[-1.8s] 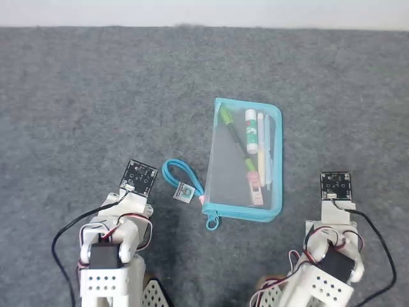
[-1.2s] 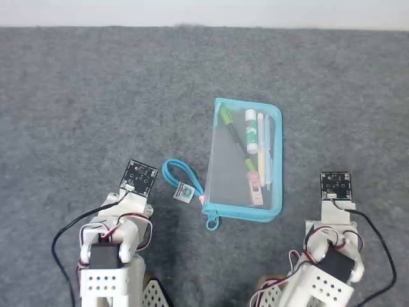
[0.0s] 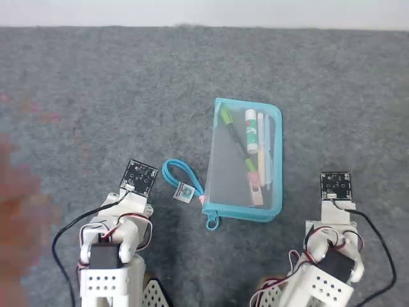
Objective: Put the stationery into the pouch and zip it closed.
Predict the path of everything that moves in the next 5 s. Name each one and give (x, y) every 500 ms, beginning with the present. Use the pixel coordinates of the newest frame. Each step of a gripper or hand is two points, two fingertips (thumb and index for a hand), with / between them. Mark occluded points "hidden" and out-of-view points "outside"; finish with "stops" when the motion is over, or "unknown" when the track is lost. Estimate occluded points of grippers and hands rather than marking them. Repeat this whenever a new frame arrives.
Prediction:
blue mesh zipper pouch: (244, 160) (244, 160) (249, 162) (234, 145) hidden hidden hidden hidden hidden hidden hidden
green and black marker: (238, 139) (238, 139) (240, 142) (239, 130) hidden hidden hidden hidden hidden hidden hidden
green and white glue stick: (252, 131) (252, 131) (252, 133) (247, 122) hidden hidden hidden hidden hidden hidden hidden
cream and white pen: (261, 150) (261, 150) (264, 150) (250, 139) hidden hidden hidden hidden hidden hidden hidden
light blue pen: (268, 152) (268, 152) (271, 152) (256, 143) hidden hidden hidden hidden hidden hidden hidden
human hand: outside (240, 193)/(236, 185) (228, 209)/(231, 193) (219, 182)/(232, 178) outside outside outside outside outside outside outside

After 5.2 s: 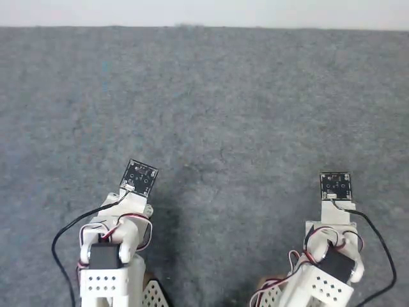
green and black marker: hidden hidden hidden hidden (131, 179) (189, 207) (235, 223) (262, 159) (272, 155) stops
green and white glue stick: hidden hidden hidden hidden (120, 191) (181, 210) (231, 225) (259, 196) (279, 198) stops
cream and white pen: hidden hidden hidden hidden (93, 163) (167, 196) (225, 218) (248, 169) (260, 169) stops
light blue pen: hidden hidden hidden hidden (77, 166) (157, 197) (218, 220) (235, 192) (249, 197) stops
pink eraser: hidden hidden hidden hidden (69, 160) (153, 185) (218, 205) (243, 180) (258, 183) stops
left gripper: (140, 191)/(145, 193) (140, 191)/(145, 193) (140, 191)/(145, 193) (140, 191)/(145, 193) (140, 191)/(145, 193) (140, 191)/(145, 193) (141, 191)/(146, 193) (145, 192)/(150, 194) (148, 193)/(153, 195) stops
human hand: outside outside outside outside (148, 161)/(96, 173) (201, 190)/(171, 189) (239, 214)/(223, 201) (232, 193)/(225, 174) (241, 197)/(243, 178) (189, 137)/(212, 129) outside

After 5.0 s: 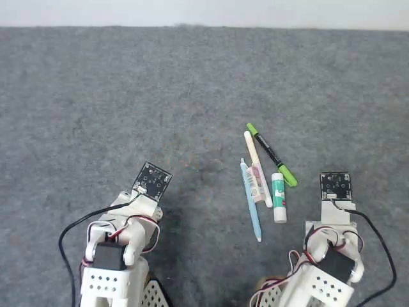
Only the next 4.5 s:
blue mesh zipper pouch: hidden hidden hidden hidden hidden hidden (150, 120) (210, 168) (200, 136) (200, 136)
green and black marker: (272, 155) (272, 155) (272, 155) (272, 155) (272, 155) (272, 155) (272, 155) (272, 155) (282, 154) (281, 154)
human hand: outside outside outside outside outside outside (119, 225)/(131, 203) (185, 232)/(179, 224) outside outside

